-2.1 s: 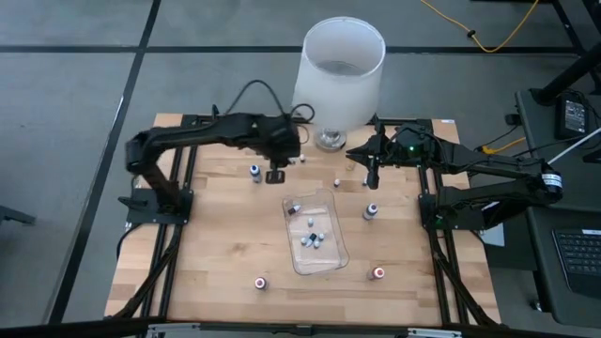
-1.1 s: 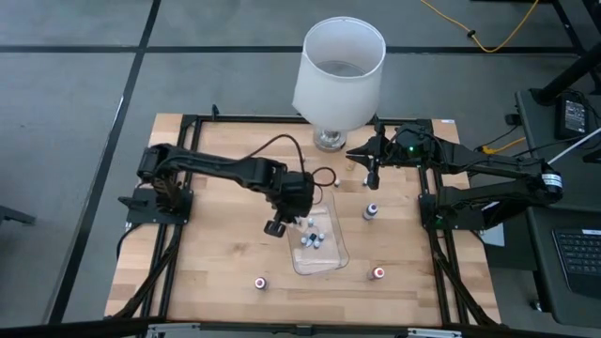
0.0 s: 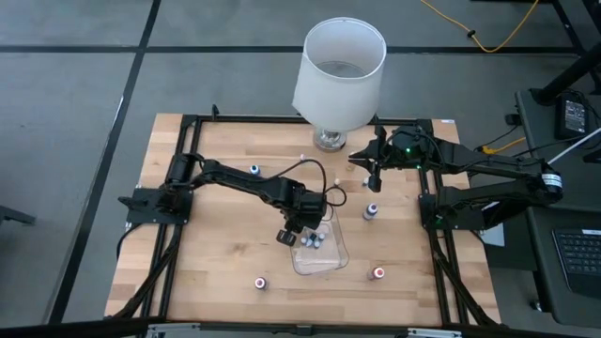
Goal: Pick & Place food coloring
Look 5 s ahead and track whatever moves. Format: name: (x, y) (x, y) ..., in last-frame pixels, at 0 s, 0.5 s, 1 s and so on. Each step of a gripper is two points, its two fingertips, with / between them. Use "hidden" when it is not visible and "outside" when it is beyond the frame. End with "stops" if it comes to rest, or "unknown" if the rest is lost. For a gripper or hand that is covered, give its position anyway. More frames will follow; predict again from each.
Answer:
robot's left gripper: (304, 224)/(302, 228) (308, 217)/(305, 225) (300, 165)/(301, 173) (294, 153)/(297, 159) (289, 151)/(293, 157) (283, 149)/(287, 154) (290, 148)/(293, 153) (300, 151)/(305, 158) (301, 152)/(305, 158) (304, 154)/(307, 157) (305, 158)/(307, 160)

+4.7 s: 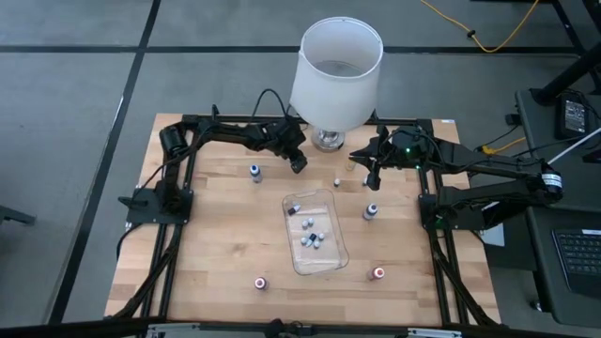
small food coloring bottle: hidden hidden hidden hidden (290, 197) (307, 233) (318, 244) hidden hidden (326, 251) (326, 251)
robot's left gripper: (304, 156)/(306, 159) (303, 158)/(304, 160) (274, 141)/(276, 143) (265, 131)/(267, 134) (293, 192)/(293, 196) (308, 232)/(307, 235) (324, 243)/(322, 247) (331, 247)/(329, 250) (331, 248)/(329, 251) (332, 246)/(328, 253) (311, 217)/(309, 226)
robot's right gripper: (349, 158)/(350, 155) (349, 158)/(350, 155) (350, 158)/(350, 155) (351, 160)/(352, 157) (351, 159)/(351, 156) (350, 159)/(350, 156) (350, 159)/(350, 156) (346, 163)/(347, 159) (345, 167)/(345, 163) (345, 167)/(345, 163) (349, 171)/(349, 167)

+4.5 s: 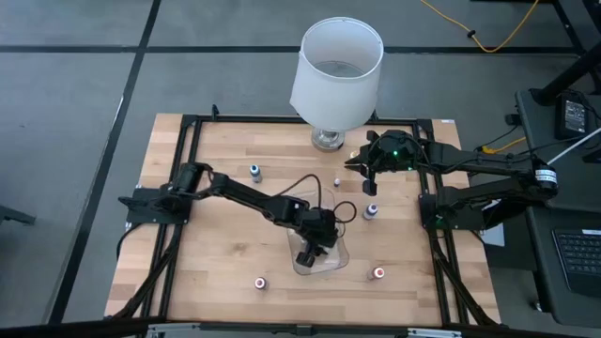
small food coloring bottle: (336, 183) (336, 183) (336, 183) (336, 183) (336, 183) (336, 183) (339, 178) (331, 193) (317, 214) hidden hidden
robot's left gripper: (332, 246)/(328, 253) (311, 217)/(309, 226) (280, 184)/(283, 192) (272, 162)/(276, 169) (273, 161)/(276, 168) (272, 160)/(276, 166) (271, 157)/(274, 162) (258, 136)/(262, 141) (249, 138)/(253, 144) (250, 145)/(254, 150) (250, 145)/(254, 150)
robot's right gripper: (345, 167)/(345, 163) (349, 171)/(349, 167) (348, 184)/(348, 171) (338, 188)/(337, 175) (336, 185)/(336, 174) (336, 182)/(336, 178) (340, 179)/(339, 175) (335, 192)/(334, 187) (318, 215)/(317, 211) stops

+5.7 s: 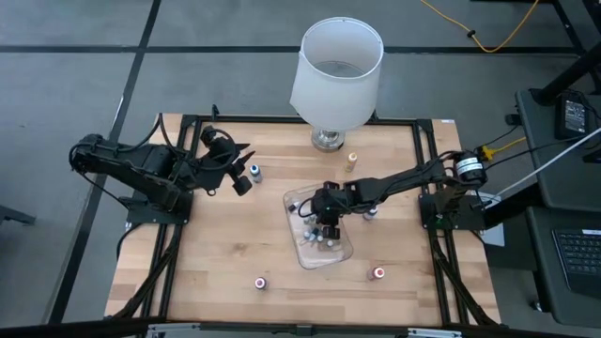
small food coloring bottle: hidden hidden (365, 182) hidden hidden hidden hidden hidden (330, 240) hidden hidden
robot's right gripper: (317, 219)/(318, 213) (341, 195)/(343, 189) (373, 176)/(380, 168) (366, 181)/(375, 170) (365, 185)/(374, 175) (365, 183)/(371, 175) (364, 187)/(366, 184) (362, 194)/(363, 190) (350, 221)/(349, 216) (320, 244)/(317, 239) (316, 248)/(313, 244)

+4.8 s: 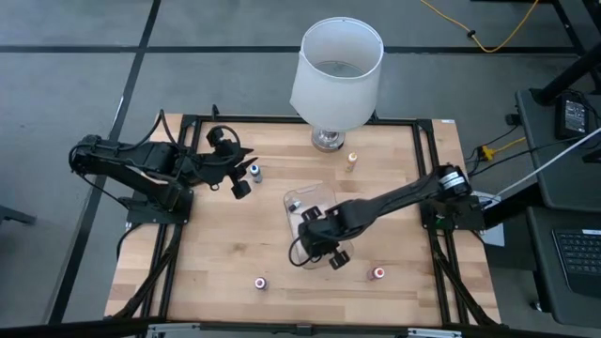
robot's left gripper: (254, 150)/(257, 156) (254, 151)/(258, 156) (255, 152)/(258, 158) (255, 152)/(258, 158) (255, 152)/(258, 158) (242, 149)/(246, 154) (247, 159)/(251, 166) (254, 159)/(262, 171) (255, 163)/(264, 173) (257, 171)/(261, 175) (277, 156)/(281, 162)
robot's right gripper: (317, 247)/(314, 243) (315, 251)/(313, 247) (317, 249)/(314, 244) (317, 248)/(313, 242) (320, 240)/(316, 233) (324, 193)/(324, 185) (334, 178)/(337, 170) (358, 159)/(360, 151) stops

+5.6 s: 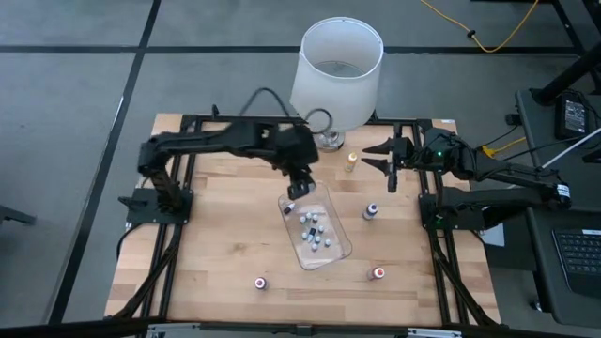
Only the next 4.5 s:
small food coloring bottle: (316, 219) (316, 219) (316, 219) (312, 222) (306, 226) stops
robot's left gripper: (311, 172)/(312, 180) (320, 192)/(320, 200) (321, 196)/(320, 203) (320, 199)/(319, 206) (320, 196)/(319, 207) (320, 188)/(319, 199) (292, 176)/(294, 188) (269, 233)/(275, 244) (255, 270)/(261, 283) (260, 269)/(269, 290)
robot's right gripper: (361, 159)/(363, 151) (361, 158)/(363, 150) (361, 158)/(363, 150) (361, 158)/(363, 150) (362, 158)/(363, 150) (362, 161)/(363, 153) (362, 164)/(362, 155) (362, 164)/(362, 155) (362, 172)/(362, 163) (362, 173)/(362, 164)

